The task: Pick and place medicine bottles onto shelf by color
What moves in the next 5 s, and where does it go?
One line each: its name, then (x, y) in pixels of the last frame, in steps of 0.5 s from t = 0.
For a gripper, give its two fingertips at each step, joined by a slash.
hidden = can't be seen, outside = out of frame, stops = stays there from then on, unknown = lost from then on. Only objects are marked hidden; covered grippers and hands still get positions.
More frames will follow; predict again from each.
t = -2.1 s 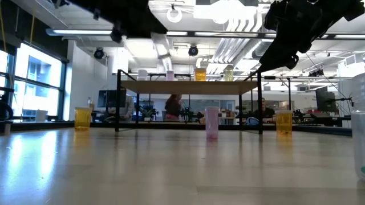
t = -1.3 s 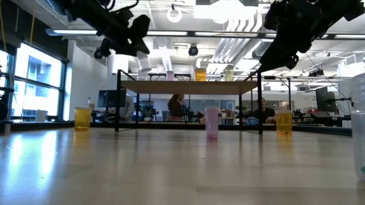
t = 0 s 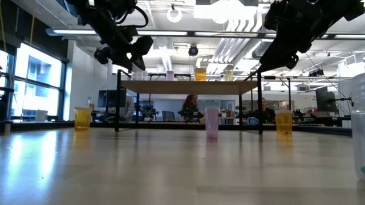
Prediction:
robot's left gripper: (137, 70)/(144, 69) (140, 67)/(149, 65) (138, 64)/(149, 62) (136, 39)/(146, 34) (145, 38)/(150, 29) (141, 55)/(143, 43) (141, 54)/(142, 43) (141, 54)/(142, 43) (140, 55)/(142, 43) stops
robot's right gripper: (260, 64)/(259, 71) (260, 64)/(259, 71) (260, 64)/(259, 71) (260, 64)/(259, 71) (262, 56)/(258, 64) (258, 36)/(251, 45) (228, 53)/(222, 59) (212, 88)/(209, 89) (208, 108)/(208, 107) (209, 108)/(208, 109) (210, 110)/(209, 111)

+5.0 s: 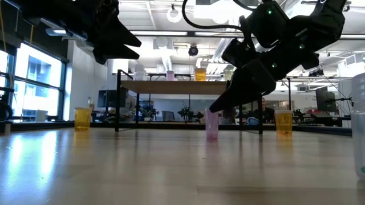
pink medicine bottle: (212, 122) (210, 121) (193, 101) (173, 64) (174, 53) (172, 61) (171, 69) (169, 74) stops
robot's right gripper: (210, 110)/(209, 111) (210, 111)/(209, 112) (192, 88)/(193, 91) (167, 47)/(169, 49) (179, 35)/(182, 37) (175, 48)/(178, 50) (167, 67)/(169, 68) (167, 67)/(170, 69) (168, 66)/(172, 69) (167, 62)/(171, 64) (175, 44)/(179, 47)

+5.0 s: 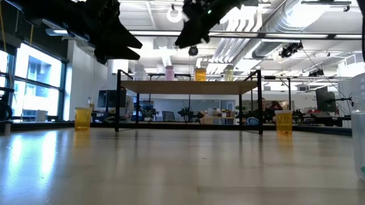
robot's right gripper: (175, 44)/(179, 47) (204, 33)/(207, 37) (239, 20)/(246, 26) (279, 44)/(285, 48) (299, 78)/(307, 80) (300, 95)/(307, 97) (279, 87)/(291, 89) (275, 92)/(290, 94) (275, 104)/(291, 106) (273, 111)/(289, 112) (277, 114)/(292, 114)

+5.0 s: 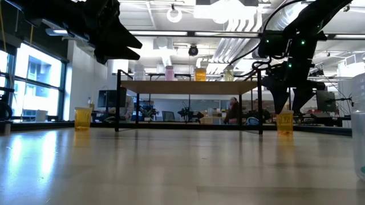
orange medicine bottle: (285, 122) (284, 117) (284, 112) (281, 102) (265, 76) (250, 49) (234, 38) (217, 52) (205, 63) (202, 69) (201, 71)
robot's right gripper: (277, 114)/(292, 114) (278, 114)/(291, 114) (280, 114)/(290, 114) (276, 95)/(285, 94) (269, 65)/(278, 65) (257, 36)/(266, 39) (231, 25)/(239, 29) (214, 39)/(222, 43) (203, 56)/(210, 59) (199, 59)/(206, 61) (199, 63)/(206, 65)

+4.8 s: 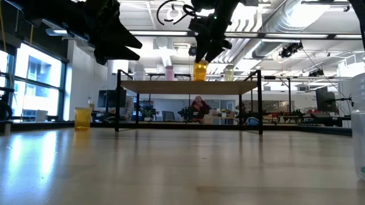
robot's right gripper: (198, 62)/(205, 65) (200, 63)/(207, 66) (200, 64)/(207, 66) (200, 64)/(208, 66) (203, 65)/(213, 68) (198, 62)/(208, 67) (207, 47)/(214, 52) (241, 31)/(242, 38) (282, 42)/(280, 51) (317, 70)/(317, 76) (340, 89)/(345, 93)

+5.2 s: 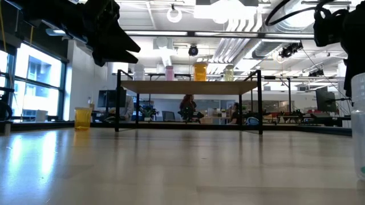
pale yellow medicine bottle: hidden hidden hidden hidden hidden (315, 92) (275, 58) (242, 34) (239, 51) (239, 65) (230, 67)
robot's right gripper: (344, 91)/(348, 97) (349, 99)/(352, 102) (358, 113)/(360, 112) (359, 116)/(360, 115) (360, 116)/(360, 115) (314, 80)/(315, 82) (246, 31)/(249, 35) (246, 25)/(250, 28) (238, 45)/(242, 46) (238, 57)/(241, 58) (229, 61)/(233, 62)

